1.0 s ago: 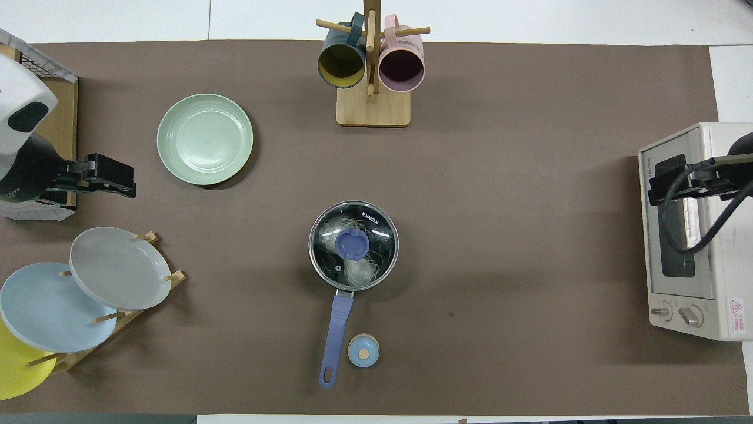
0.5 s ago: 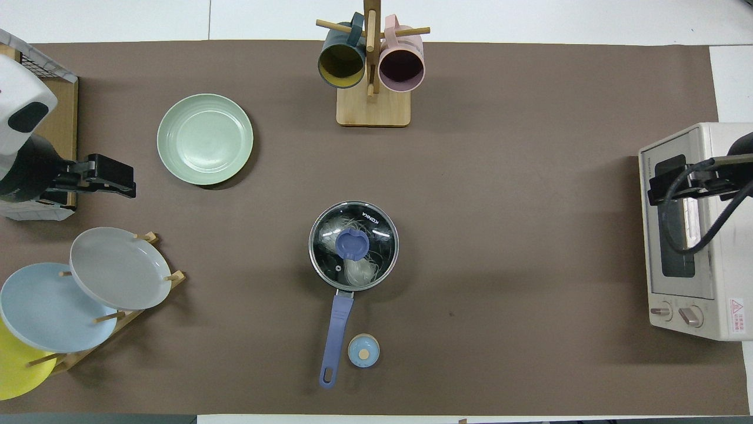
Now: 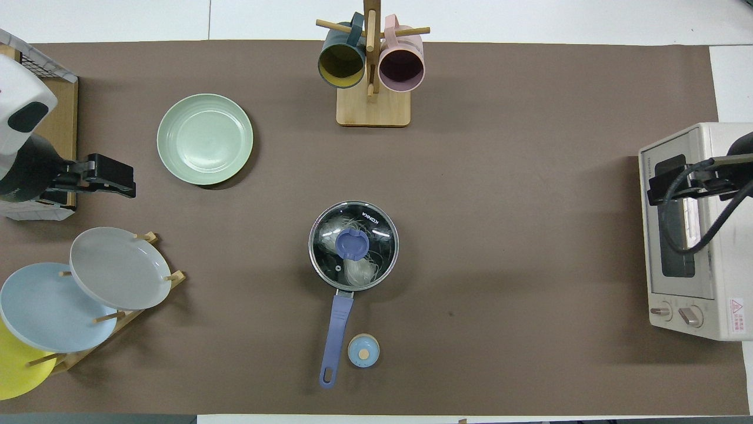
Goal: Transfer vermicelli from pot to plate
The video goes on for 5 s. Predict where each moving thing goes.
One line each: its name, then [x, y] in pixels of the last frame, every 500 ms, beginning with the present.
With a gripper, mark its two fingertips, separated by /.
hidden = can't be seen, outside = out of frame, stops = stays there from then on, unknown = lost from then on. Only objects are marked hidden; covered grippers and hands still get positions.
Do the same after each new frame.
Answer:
glass pot lid with blue knob: [353, 245] [353, 245] [353, 245] [353, 245] hidden hidden hidden hidden [426, 198] [525, 173] [547, 178]
robot's left gripper: [127, 189]/[62, 196] [127, 189]/[62, 196] [127, 189]/[62, 196] [127, 189]/[62, 196] [127, 189]/[62, 196] [122, 188]/[57, 196] [121, 187]/[56, 195] [124, 185]/[59, 193] [182, 182]/[122, 190] [354, 232]/[306, 238] [369, 242]/[325, 247]
robot's right gripper: [714, 192]/[648, 197] [653, 190]/[587, 200] [490, 198]/[431, 201] [383, 229]/[331, 228] [375, 237]/[326, 236] [376, 243]/[333, 242] [369, 243]/[335, 242] [374, 236]/[340, 236] [463, 183]/[428, 188] [563, 158]/[530, 167] [570, 176]/[540, 186]

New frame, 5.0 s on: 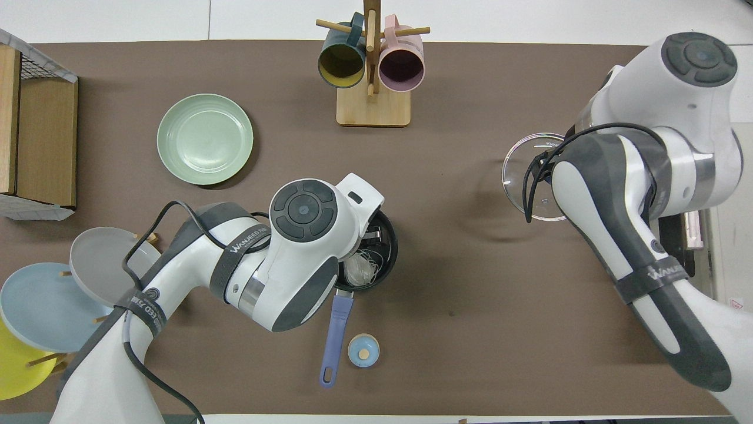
glass pot lid with blue knob: [546, 177] [560, 194] [558, 204] stops
white vermicelli bundle: [352, 252] [352, 252] [349, 251] [328, 244] [258, 210] [224, 185] [213, 170] [203, 155] [199, 151] stops
robot's left gripper: [369, 242]/[325, 247] [376, 247]/[334, 251] [367, 247]/[343, 249] [339, 233]/[331, 234] [211, 173]/[203, 175] [166, 126]/[159, 128] [181, 133]/[175, 133] [191, 141]/[185, 141] [199, 139]/[166, 139] [147, 138]/[94, 144] [109, 210]/[42, 217]
robot's right gripper: [568, 175]/[538, 185] [583, 189]/[554, 198] [578, 197]/[550, 206] [589, 193]/[549, 207] [638, 179]/[588, 192] [692, 204]/[631, 214] [701, 204]/[639, 213] [708, 196]/[646, 203] [712, 196]/[650, 204] [716, 195]/[653, 203] [719, 194]/[655, 202]

